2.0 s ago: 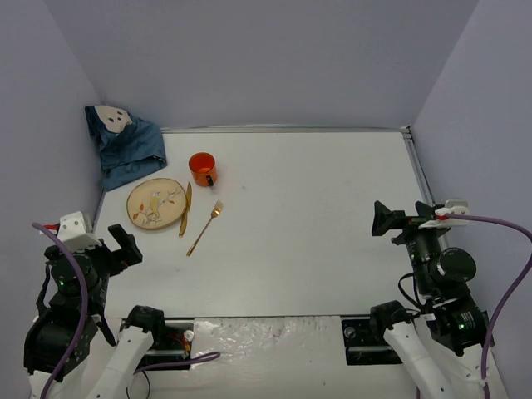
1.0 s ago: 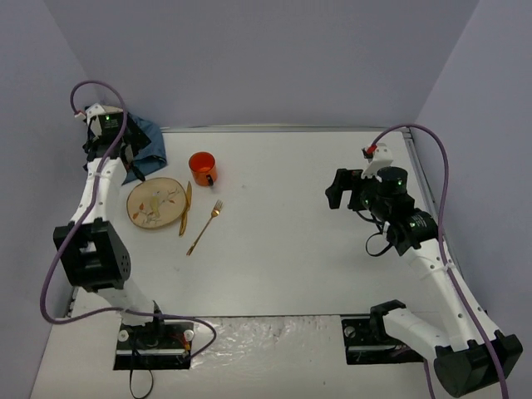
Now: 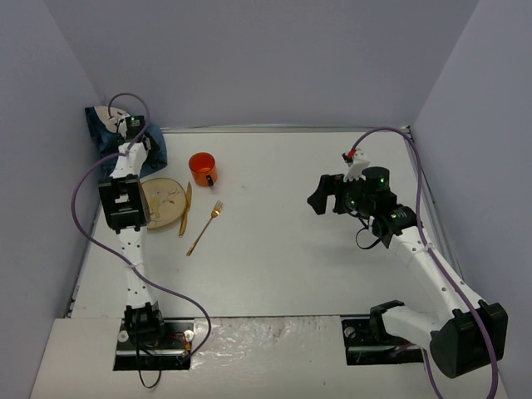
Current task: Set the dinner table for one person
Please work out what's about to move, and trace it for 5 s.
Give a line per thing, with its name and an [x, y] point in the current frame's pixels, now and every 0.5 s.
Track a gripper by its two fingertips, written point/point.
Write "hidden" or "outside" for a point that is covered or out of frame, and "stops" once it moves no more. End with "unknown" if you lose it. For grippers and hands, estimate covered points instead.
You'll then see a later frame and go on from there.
blue cartoon placemat: [127, 148] [127, 148] [125, 150] [112, 133] [175, 155] [257, 180] [301, 200] [290, 212] [283, 219] stops
robot's left gripper: [138, 162]/[150, 154] [140, 162]/[141, 161] [115, 135]/[116, 134] [86, 69]/[88, 68] [178, 75]/[179, 75] [295, 137]/[297, 138] [239, 223]/[241, 223] [207, 237]/[233, 238] [241, 182]/[267, 184] [248, 185]/[270, 187] [261, 182]/[277, 183]
robot's right gripper: [309, 200]/[335, 195] [309, 199]/[336, 194] [310, 199]/[336, 193] [313, 196]/[340, 190] [320, 188]/[349, 183] [329, 189]/[359, 186] [333, 209]/[363, 213] [346, 225]/[373, 236] [353, 226]/[376, 240] [351, 224]/[371, 236] [353, 225]/[364, 231]

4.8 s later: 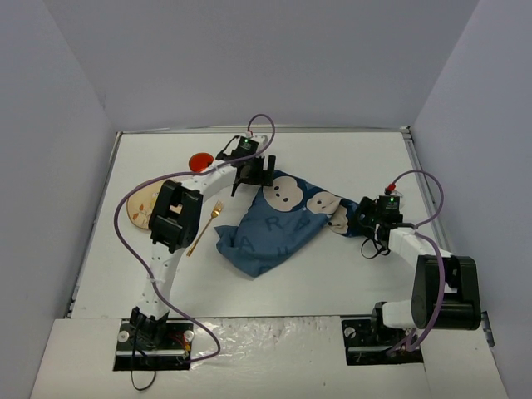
blue cartoon placemat: [283, 219] [283, 222] [290, 198] [302, 189] [300, 228] [301, 244] [304, 241] stops
robot's left gripper: [252, 182]/[273, 185] [271, 184]/[275, 184] [262, 168]/[264, 168] [233, 148]/[235, 148] [242, 141]/[244, 142] [262, 180]/[276, 184] [236, 152]/[260, 153] [240, 167]/[262, 169] [244, 163]/[265, 166] [249, 162]/[266, 164] [259, 165]/[260, 165]
robot's right gripper: [350, 223]/[369, 234] [357, 229]/[360, 230] [382, 194]/[383, 194] [404, 182]/[406, 182] [399, 194]/[400, 195] [388, 227]/[390, 228] [388, 224]/[392, 227] [384, 219]/[403, 232] [400, 228]/[420, 250] [398, 223]/[417, 245] [394, 221]/[414, 241]

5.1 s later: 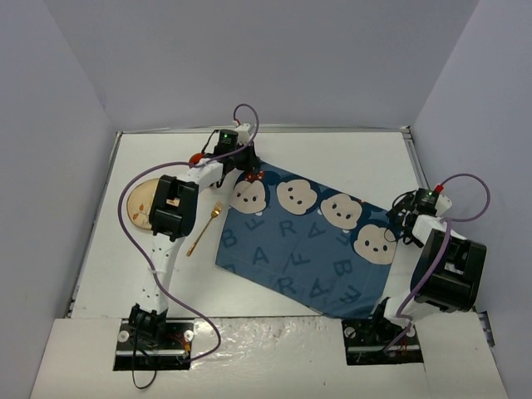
blue cartoon placemat: [303, 239] [303, 239] [303, 239] [303, 239] [304, 232] [304, 181] [292, 194] [298, 228] [308, 231] [315, 222] [323, 218]
robot's left gripper: [258, 165]/[259, 165] [258, 165]/[259, 165] [257, 165]/[259, 165] [257, 165]/[258, 165] [250, 151]/[252, 151] [205, 89]/[207, 89] [196, 100]/[198, 100] [250, 147]/[251, 148] [274, 142]/[275, 143] [280, 140]/[281, 140] [289, 137]/[290, 137]
robot's right gripper: [395, 219]/[415, 238] [390, 209]/[411, 225] [386, 210]/[404, 222] [396, 215]/[398, 216] [396, 193]/[397, 193] [434, 167]/[436, 168] [432, 180]/[434, 181] [404, 220]/[405, 221] [416, 217]/[417, 218] [421, 209]/[422, 210] [431, 208]/[432, 209]

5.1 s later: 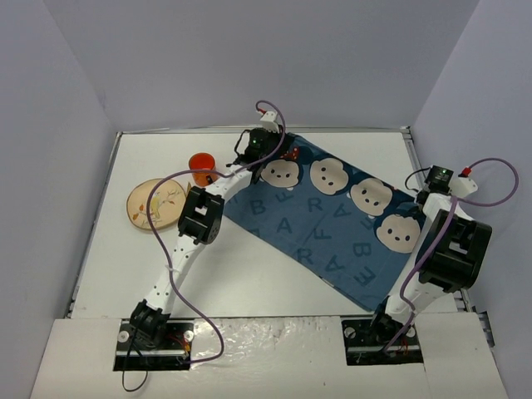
robot's left gripper: [289, 138]/[291, 138] [264, 131]/[286, 131] [261, 122]/[289, 124] [253, 184]/[278, 186] [246, 182]/[272, 183] [247, 174]/[271, 174] [248, 171]/[273, 171] [247, 171]/[271, 170] [243, 171]/[268, 170] [233, 136]/[262, 134] [147, 195]/[174, 178]
robot's right gripper: [432, 208]/[433, 210] [431, 198]/[445, 213] [377, 182]/[403, 197] [367, 209]/[392, 225] [363, 211]/[386, 227] [364, 208]/[386, 226] [366, 207]/[387, 225] [365, 206]/[385, 225] [361, 210]/[382, 229] [375, 174]/[400, 191] [342, 187]/[365, 194]

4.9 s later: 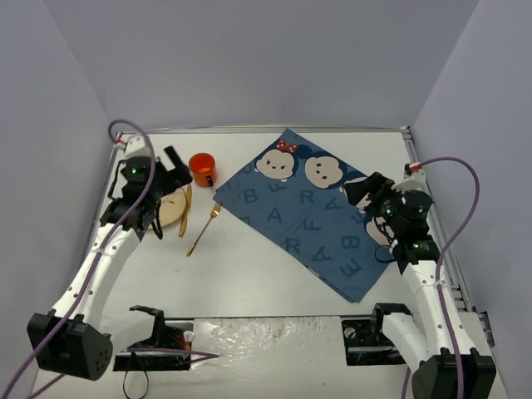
beige bird-pattern plate: [156, 204] [156, 204] [156, 204] [156, 204] [156, 204] [147, 187] [167, 162] [270, 167] [305, 180] [314, 187] [320, 193]
robot's left gripper: [158, 181]/[187, 167] [131, 248]/[141, 221] [139, 243]/[144, 221] [142, 230]/[144, 218] [143, 226]/[143, 224] [129, 213]/[129, 211] [152, 173]/[152, 171] [248, 170]/[249, 168] [285, 182]/[286, 181] [297, 190]/[298, 189] [296, 192]/[298, 191]
robot's right gripper: [347, 184]/[370, 193] [324, 199]/[345, 202] [319, 206]/[340, 206] [318, 205]/[339, 205] [318, 205]/[339, 205] [319, 205]/[341, 204] [324, 196]/[347, 196] [341, 184]/[367, 185] [343, 194]/[370, 195] [342, 199]/[371, 199] [342, 199]/[370, 200]

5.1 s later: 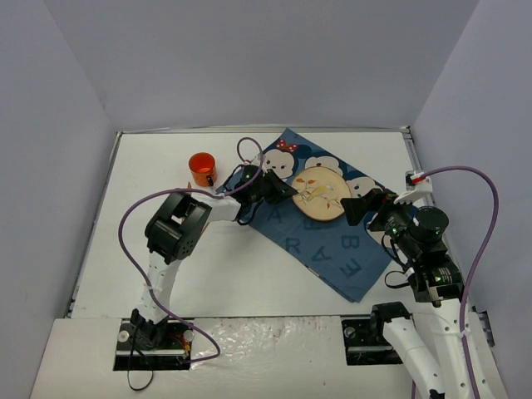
orange mug: [203, 169] [203, 169] [203, 169] [203, 169] [203, 169] [203, 169] [204, 165] [203, 165] [227, 179] [220, 185] [219, 185]
robot's left gripper: [296, 192]/[298, 191] [296, 199]/[297, 197] [294, 202]/[301, 195] [272, 199]/[292, 187] [189, 152]/[216, 144] [181, 170]/[198, 166] [191, 165]/[193, 165] [191, 164]/[193, 164] [210, 174]/[212, 174] [204, 181]/[207, 181] [206, 181]/[208, 181]
robot's right gripper: [342, 199]/[370, 200] [341, 201]/[369, 202] [341, 203]/[369, 203] [344, 204]/[374, 205] [346, 201]/[376, 204] [341, 202]/[370, 205] [338, 204]/[367, 205] [314, 206]/[341, 201] [253, 212]/[277, 198] [229, 206]/[244, 197] [228, 199]/[234, 195]

